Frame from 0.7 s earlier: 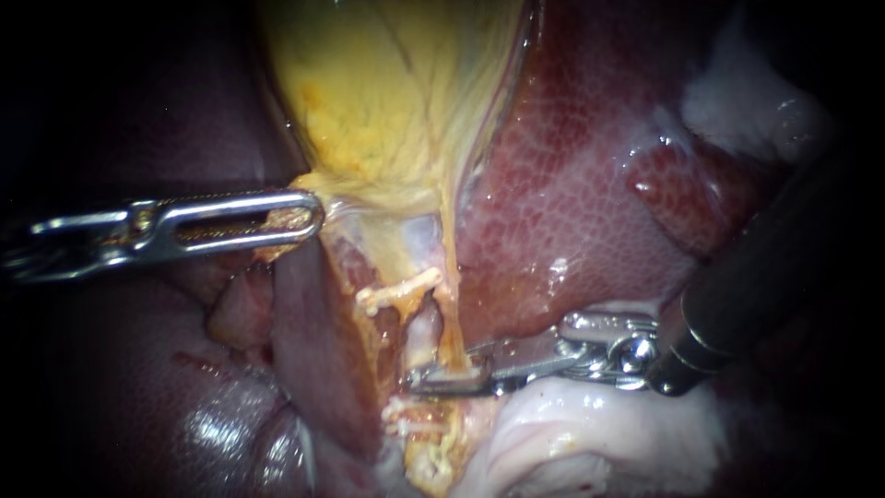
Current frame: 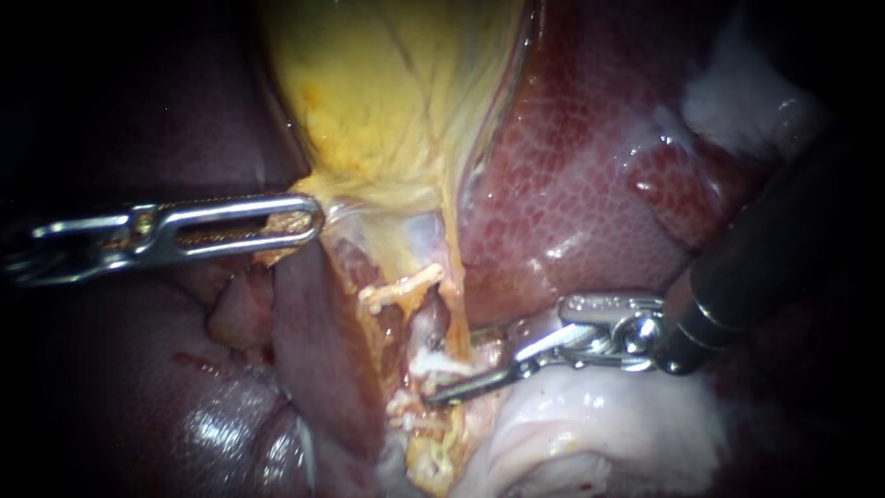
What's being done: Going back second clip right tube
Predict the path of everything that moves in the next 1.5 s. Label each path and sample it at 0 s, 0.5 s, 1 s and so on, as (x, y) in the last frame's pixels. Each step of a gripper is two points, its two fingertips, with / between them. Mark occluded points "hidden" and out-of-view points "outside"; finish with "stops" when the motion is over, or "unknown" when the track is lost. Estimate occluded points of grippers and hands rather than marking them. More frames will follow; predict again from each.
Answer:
left gripper: (322, 214)/(319, 223) (324, 218)/(321, 227) (336, 228)/(332, 238) (373, 249)/(369, 259)
right gripper: (449, 340)/(427, 400) (485, 321)/(476, 388) (538, 267)/(546, 346) (550, 249)/(556, 331)

